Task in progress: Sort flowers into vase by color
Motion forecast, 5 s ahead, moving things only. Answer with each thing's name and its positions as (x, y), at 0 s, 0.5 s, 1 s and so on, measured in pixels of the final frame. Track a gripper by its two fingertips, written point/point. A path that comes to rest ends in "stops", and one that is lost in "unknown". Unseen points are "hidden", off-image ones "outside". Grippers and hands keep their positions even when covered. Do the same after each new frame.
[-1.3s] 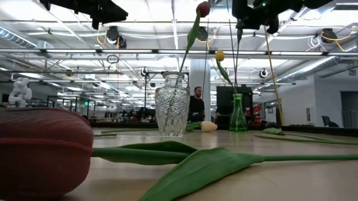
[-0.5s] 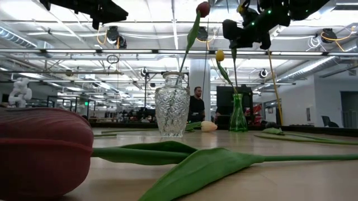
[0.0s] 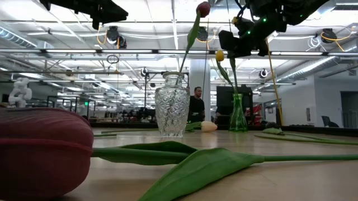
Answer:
robot's left gripper: (126, 19)/(127, 15) (126, 19)/(127, 15) (125, 19)/(127, 15) (126, 24)/(128, 20) (130, 35)/(132, 30) (95, 49)/(98, 45) (58, 71)/(61, 69) (32, 86)/(35, 82) outside outside outside
robot's right gripper: (228, 57)/(229, 58) (227, 57)/(231, 58) (234, 45)/(241, 47) (256, 55)/(262, 60) (255, 54)/(260, 59) (255, 53)/(259, 58) (256, 52)/(260, 57) (257, 53)/(261, 58) (257, 53)/(261, 58) (257, 53)/(261, 58) (266, 47)/(269, 53)

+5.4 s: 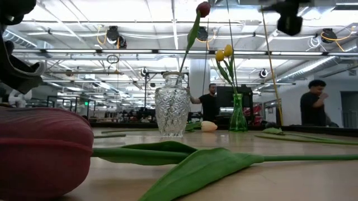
clear patterned glass vase: (172, 105) (172, 105) (172, 105) (172, 105) (172, 105) (172, 105) (172, 105) (172, 105) (172, 105) (176, 105) (182, 105)
red tulip: (188, 51) (188, 51) (188, 51) (188, 51) (188, 51) (188, 51) (188, 51) (189, 50) (190, 50) (192, 48) (194, 45)
dark purple tulip: (63, 137) (69, 91) (75, 46) (81, 1) (126, 1) (170, 1) (180, 1) (166, 1) (160, 1) (168, 1) (178, 1)
robot's right gripper: (258, 1)/(258, 9) outside outside outside outside outside outside outside outside outside outside

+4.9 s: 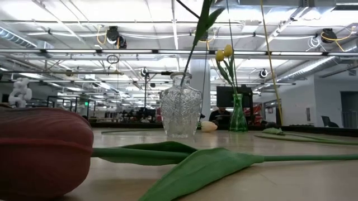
clear patterned glass vase: (181, 106) (186, 105) (191, 105) (195, 105) stops
red tulip: (194, 46) (192, 44) (190, 41) stops
dark purple tulip: (178, 1) hidden hidden hidden hidden hidden hidden (245, 2) (227, 2) (210, 4) (202, 11)

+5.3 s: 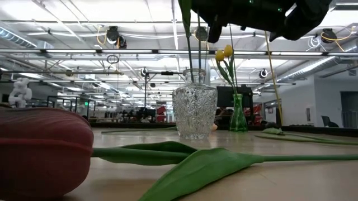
dark purple tulip: (199, 20) (197, 33) (195, 46) (201, 56) (199, 58) stops
pale peach tulip: (169, 128) (169, 128) (169, 128) (169, 128) (169, 128) (169, 128) (169, 128) (169, 128) (169, 128) (169, 128) (167, 120)
robot's left gripper: outside outside outside outside outside outside (131, 12)/(133, 8) (138, 72)/(140, 70) (151, 103)/(153, 101) (154, 129)/(156, 129) (152, 135)/(152, 135)
robot's right gripper: outside (182, 16)/(182, 17) (182, 22)/(182, 29) (194, 35)/(194, 41) (215, 54)/(214, 60) (235, 63)/(237, 71) (263, 83)/(271, 90) (260, 84)/(269, 90) (267, 93)/(276, 98) (254, 89)/(260, 95) (247, 85)/(254, 91)

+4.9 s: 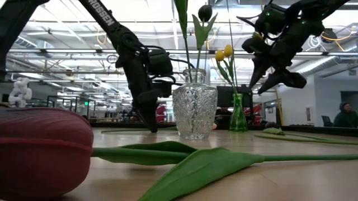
pale peach tulip: (169, 128) (158, 85) (165, 45) (173, 4) (174, 4) (174, 3) (175, 3) (175, 3) (175, 5) (212, 9) (250, 13)
robot's left gripper: (153, 136)/(153, 136) (148, 91)/(148, 91) (156, 26)/(156, 26) (171, 12)/(171, 12) (173, 9)/(173, 9) (173, 7)/(173, 7) (175, 6)/(175, 6) (175, 6)/(175, 5) (176, 10)/(176, 5) (164, 15)/(164, 8) (160, 17)/(161, 10)
robot's right gripper: (250, 87)/(257, 93) (244, 83)/(251, 89) (231, 61)/(235, 68) (213, 3)/(214, 11) (186, 1)/(188, 7) outside/(180, 8) outside/(178, 0) outside (176, 0)/(177, 1) (205, 3)/(205, 3) (245, 12)/(245, 13)

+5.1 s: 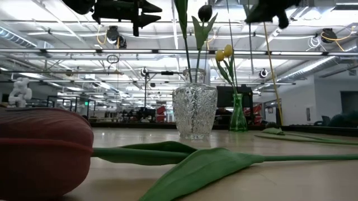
pale peach tulip: (249, 23) (246, 44) (241, 59) (239, 64) (236, 69) (234, 75) (233, 76) stops
robot's left gripper: (160, 17)/(161, 10) (160, 17)/(161, 10) (160, 17)/(161, 10) (160, 17)/(161, 10) (160, 19)/(161, 12) (160, 20)/(161, 13) (160, 23)/(161, 16) (160, 23)/(161, 16) (160, 23)/(161, 16) (160, 26)/(161, 19) (155, 7)/(154, 0)
robot's right gripper: (245, 21)/(246, 21) (243, 40)/(243, 40) (238, 54)/(238, 54) (232, 72)/(233, 72) (231, 72)/(233, 73) (231, 69)/(238, 71) (244, 53)/(252, 58) (274, 65)/(284, 70) (276, 99)/(289, 101) (271, 119)/(284, 120) (270, 138)/(283, 137)

